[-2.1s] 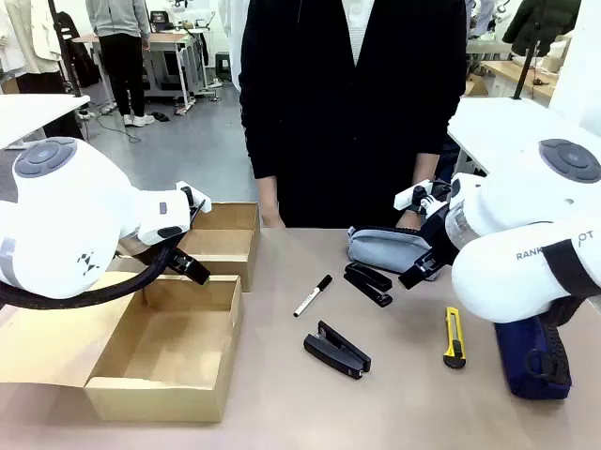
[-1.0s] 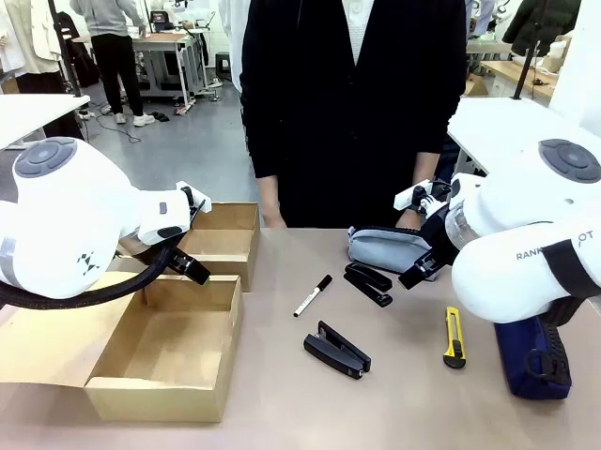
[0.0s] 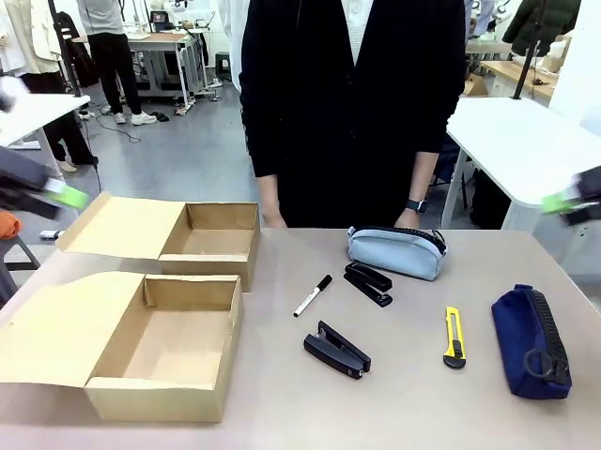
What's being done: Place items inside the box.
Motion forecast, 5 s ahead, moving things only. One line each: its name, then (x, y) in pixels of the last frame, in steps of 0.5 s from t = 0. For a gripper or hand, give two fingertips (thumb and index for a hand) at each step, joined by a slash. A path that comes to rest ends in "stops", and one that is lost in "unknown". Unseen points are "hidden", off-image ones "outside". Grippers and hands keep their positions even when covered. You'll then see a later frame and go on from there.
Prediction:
navy blue pencil case: (532, 342) (532, 342) (532, 342) (532, 342) (531, 342) (513, 322) (424, 230) (323, 176) (214, 198) (198, 229) (203, 236)
hand on the left: (286, 236)/(280, 251) (286, 236)/(280, 251) (286, 236)/(280, 251) (285, 236)/(279, 251) (285, 234)/(279, 249) (290, 226)/(283, 239) (314, 190)/(306, 197) (307, 155)/(305, 163) (216, 182)/(194, 180) (204, 218)/(186, 212) (208, 231)/(187, 229)
hand on the right: (393, 236)/(398, 250) (393, 236)/(398, 250) (398, 227)/(401, 242) (423, 184)/(415, 201) (504, 295)/(532, 317) (515, 296)/(536, 318) (433, 201)/(436, 206) (351, 157)/(337, 152) (377, 196)/(373, 209) (401, 231)/(407, 244) (395, 231)/(400, 244)
robot's left gripper: (90, 209)/(69, 217) outside outside outside stops
robot's right gripper: (555, 224)/(531, 210) outside outside outside outside outside outside (557, 266)/(546, 257) (505, 261)/(489, 263) (439, 217)/(420, 243) (417, 210)/(401, 235)

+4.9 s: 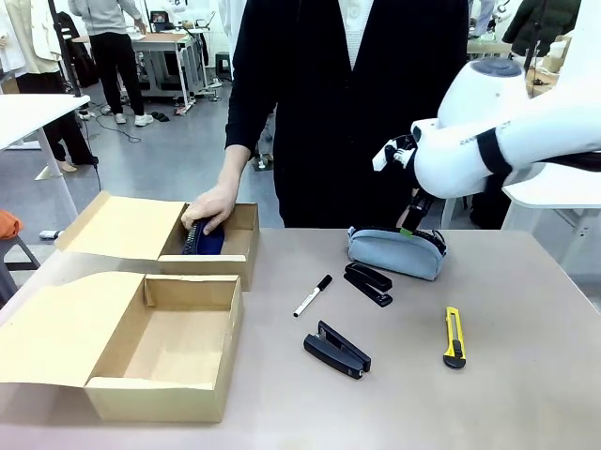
light blue pencil case: (396, 252) (396, 252) (396, 252) (397, 254) (403, 253) (462, 258) (504, 260) (531, 260) (575, 262) (527, 270) (352, 290)
white marker with black cap: (313, 295) (313, 295) (313, 295) (313, 295) (313, 295) (313, 295) (311, 295) (308, 295) (293, 264) (262, 225) (237, 240)
hand on the left: (206, 233)/(188, 229) (217, 226)/(185, 230) (281, 222)/(270, 225) (254, 220)/(247, 234) (254, 221)/(248, 235) (277, 223)/(270, 231) (297, 254)/(289, 260) (314, 292)/(304, 298) (309, 273)/(299, 279) (280, 223)/(272, 233) (248, 231)/(241, 247)
hand on the right: (395, 231)/(401, 244) (393, 232)/(398, 245) (382, 232)/(388, 246) (378, 230)/(383, 244) (380, 230)/(385, 244) (380, 232)/(385, 246) (388, 232)/(394, 246) (399, 232)/(404, 246) (402, 232)/(407, 246) (400, 233)/(406, 247) outside
robot's right gripper: (420, 207)/(405, 232) (417, 236)/(402, 256) (414, 248)/(404, 260) (413, 251)/(406, 261) (414, 257)/(413, 259) (465, 254)/(463, 255) (545, 286)/(541, 286) (517, 273)/(513, 271) outside (555, 263)/(552, 260) (343, 284)/(339, 282)

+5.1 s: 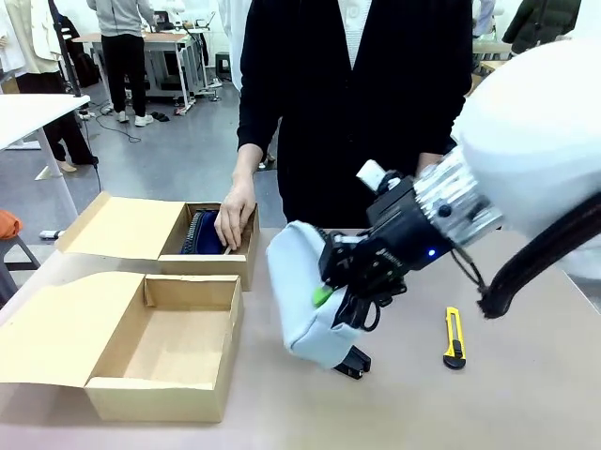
light blue pencil case: (316, 293) (330, 268) (203, 301) (179, 311) (176, 321) (185, 330) stops
hand on the left: (241, 233)/(235, 249) (256, 199)/(249, 213) outside outside outside outside outside (346, 223)/(338, 236) (389, 286)/(372, 297) (386, 280)/(366, 281) outside
robot's right gripper: (322, 300)/(318, 298) (354, 274)/(350, 272) (211, 307)/(205, 305) (171, 315)/(166, 314) (173, 332)/(168, 332) (184, 344)/(179, 344) (209, 351)/(164, 348) (208, 349)/(153, 344) (208, 342)/(151, 337) (227, 301)/(164, 300) (245, 306)/(185, 306)

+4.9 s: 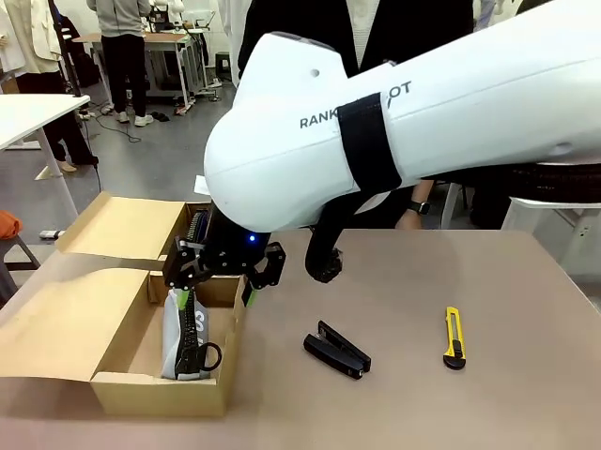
yellow utility knife: (454, 337) (454, 337) (454, 337) (454, 337) (454, 337) (454, 337) (454, 337) (452, 332) (447, 324) (427, 298) (345, 217)
hand on the left: outside (246, 235)/(228, 247) (261, 202)/(247, 215) (291, 215)/(282, 225) (255, 221)/(248, 235) (255, 223)/(247, 237) (252, 222)/(245, 236) (259, 222)/(251, 235) (270, 224)/(262, 235) (288, 220)/(283, 232) (320, 200)/(326, 215)
hand on the right: (394, 233)/(400, 247) (392, 233)/(397, 247) (385, 233)/(391, 247) (377, 231)/(382, 245) (373, 230)/(379, 244) (374, 229)/(379, 242) (369, 224)/(371, 231) (383, 238)/(384, 250) (413, 278)/(420, 296) (422, 291)/(432, 313) (356, 208)/(354, 227)
robot's right gripper: (244, 304)/(183, 305) (319, 289)/(268, 273) (458, 268)/(435, 221) (544, 294)/(566, 245) (576, 326)/outside (572, 319)/outside (573, 319)/outside (541, 320)/(554, 288) outside outside (535, 290)/(549, 266)

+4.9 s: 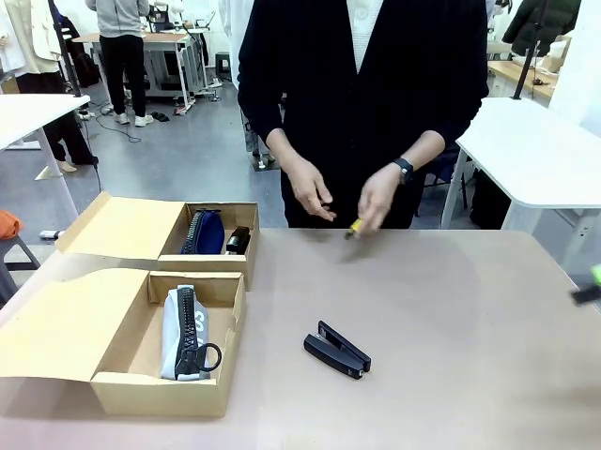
large black stapler: (337, 350) (337, 350) (337, 350) (337, 350) (337, 350) (337, 350) (337, 350) (339, 350) (340, 350) (363, 350) (338, 331)
yellow utility knife: (362, 221) (281, 198) (240, 223) (224, 237) stops
hand on the left: (331, 200)/(334, 218) (280, 200)/(292, 202) (242, 224)/(238, 233) (225, 235)/(212, 246) (233, 225)/(213, 236) (260, 195)/(250, 210) (250, 212)/(243, 227) (245, 219)/(239, 234) (247, 218)/(240, 233) (256, 217)/(248, 232) (254, 213)/(247, 226)
hand on the right: (362, 214)/(362, 233) (334, 184)/(325, 202) outside outside outside outside outside outside outside (376, 232)/(381, 246) (335, 199)/(341, 216)
robot's right gripper: (571, 299)/(591, 276) (367, 351)/(351, 356) (343, 368)/(325, 383) (327, 367)/(302, 400) (360, 332)/(327, 361) (359, 346)/(327, 374) (339, 356)/(327, 367) (336, 357)/(335, 357) (343, 351)/(330, 361) (367, 356)/(341, 351) (351, 344)/(324, 337)

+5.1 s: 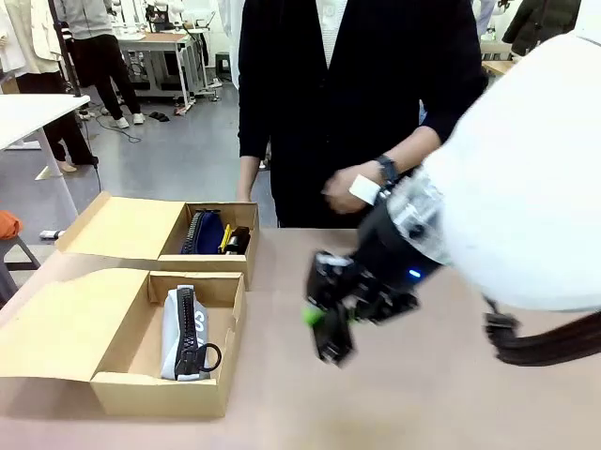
large black stapler: (331, 326) (226, 301) (377, 281) (417, 279) (413, 281) (405, 283) (382, 284) (336, 286) (291, 292) (246, 303) (210, 311)
cardboard box with hinged lid: (169, 239) (169, 239) (192, 224) (207, 231) (209, 237) (209, 241) stops
hand on the left: (254, 212)/(246, 225) (157, 180)/(165, 194) (171, 144)/(173, 162) (232, 160)/(206, 171) (251, 178)/(225, 186) (257, 194)/(239, 200) (262, 208)/(251, 216) (267, 221)/(258, 232) outside outside outside
hand on the right: (325, 190)/(332, 208) (135, 212)/(116, 241) (155, 176)/(121, 229) (202, 185)/(174, 240) (223, 205)/(208, 249) (234, 225)/(235, 258) (241, 237)/(252, 262) outside outside outside outside
robot's right gripper: (325, 323)/(298, 313) (233, 306)/(207, 298) (378, 293)/(356, 279) (421, 282)/(399, 266) (415, 288)/(393, 273) (414, 290)/(391, 275) (379, 291)/(356, 278) (363, 291)/(339, 279) (198, 308)/(170, 299) (195, 306)/(167, 297) (219, 310)/(195, 307)

